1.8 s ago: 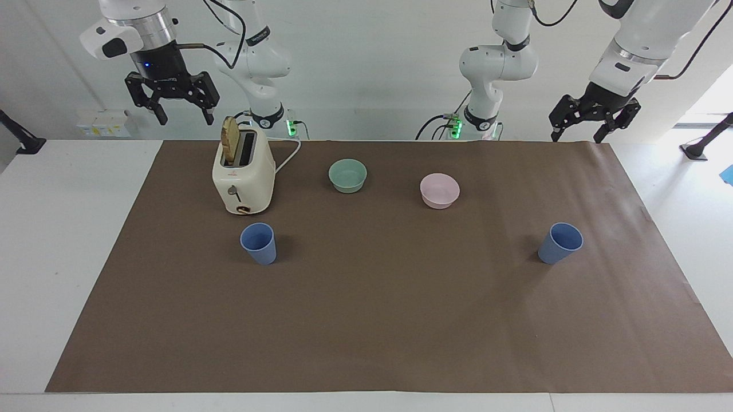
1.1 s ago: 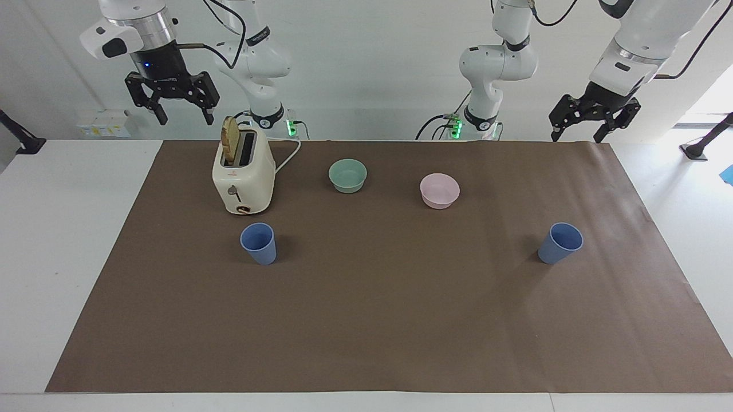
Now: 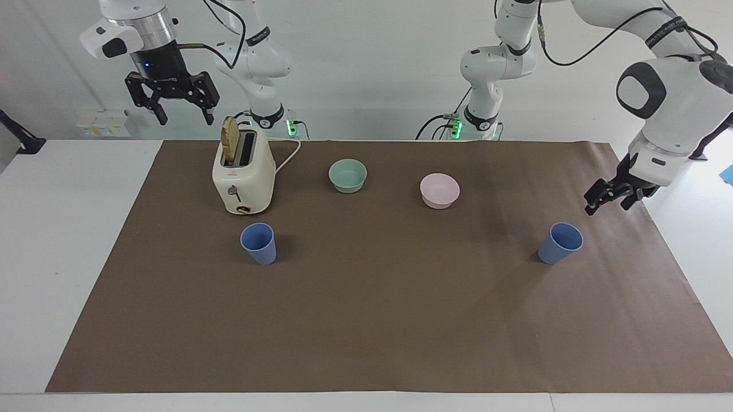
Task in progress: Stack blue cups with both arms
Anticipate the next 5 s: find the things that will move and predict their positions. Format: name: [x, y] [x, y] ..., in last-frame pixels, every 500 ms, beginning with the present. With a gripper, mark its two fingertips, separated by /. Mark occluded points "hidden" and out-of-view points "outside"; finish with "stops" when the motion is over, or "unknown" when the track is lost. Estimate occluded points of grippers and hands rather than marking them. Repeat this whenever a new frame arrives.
blue cup: [560, 243] [560, 243] [560, 243] [562, 245] [522, 241] [436, 223] [403, 229] [394, 231] stops
robot's left gripper: [592, 215]/[624, 210] [569, 238]/[598, 233] [567, 240]/[583, 237] [585, 243]/[586, 243] [547, 235]/[548, 235] [446, 217]/[447, 217] [418, 225]/[419, 224] [406, 230]/[408, 229] [403, 231]/[410, 230] [426, 232]/[457, 227] [497, 211]/[532, 209]

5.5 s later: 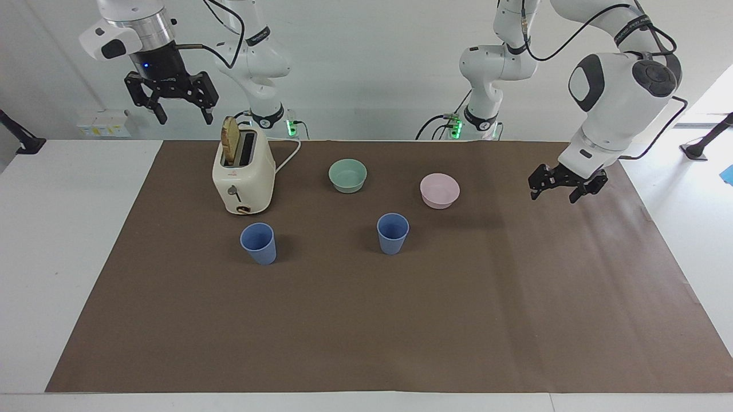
blue cup: [259, 243] [259, 243] [259, 243] [259, 243] [259, 243] [262, 243] [261, 237] [313, 212] [367, 187] [382, 199] [394, 207]
robot's left gripper: [535, 197]/[570, 200] [546, 174]/[584, 178] [563, 164]/[602, 169] [569, 144]/[611, 150] [569, 138]/[611, 141] stops
robot's right gripper: [166, 121]/[208, 122] [178, 163]/[216, 164] [197, 218]/[232, 218] [218, 237]/[252, 236] [226, 242]/[256, 241] [248, 243]/[251, 242] [251, 224]/[253, 224] [291, 200]/[293, 200] [357, 185]/[358, 185] [376, 205]/[378, 205] [377, 206]/[379, 206]

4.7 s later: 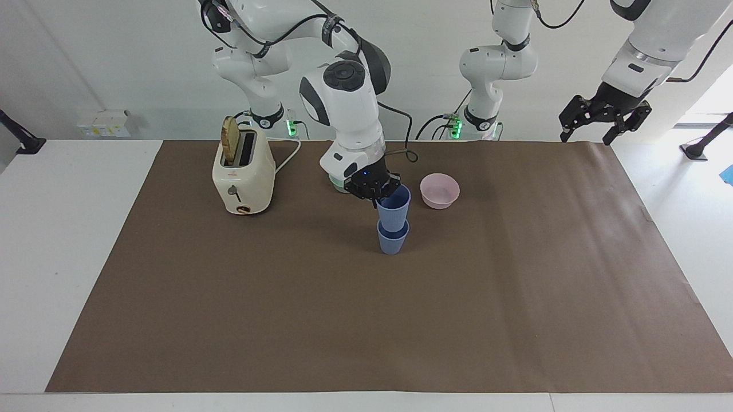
blue cup: [393, 207] [394, 207] [392, 213] [393, 222] [393, 230] stops
robot's right gripper: [377, 206]/[378, 206] [377, 207]/[379, 207] [376, 211]/[377, 211] [377, 220]/[378, 220] [371, 223]/[386, 222] [360, 221]/[394, 220] [324, 214]/[360, 217] [268, 186]/[307, 191] [223, 178]/[264, 180] [165, 171]/[207, 171] [167, 160]/[210, 161]

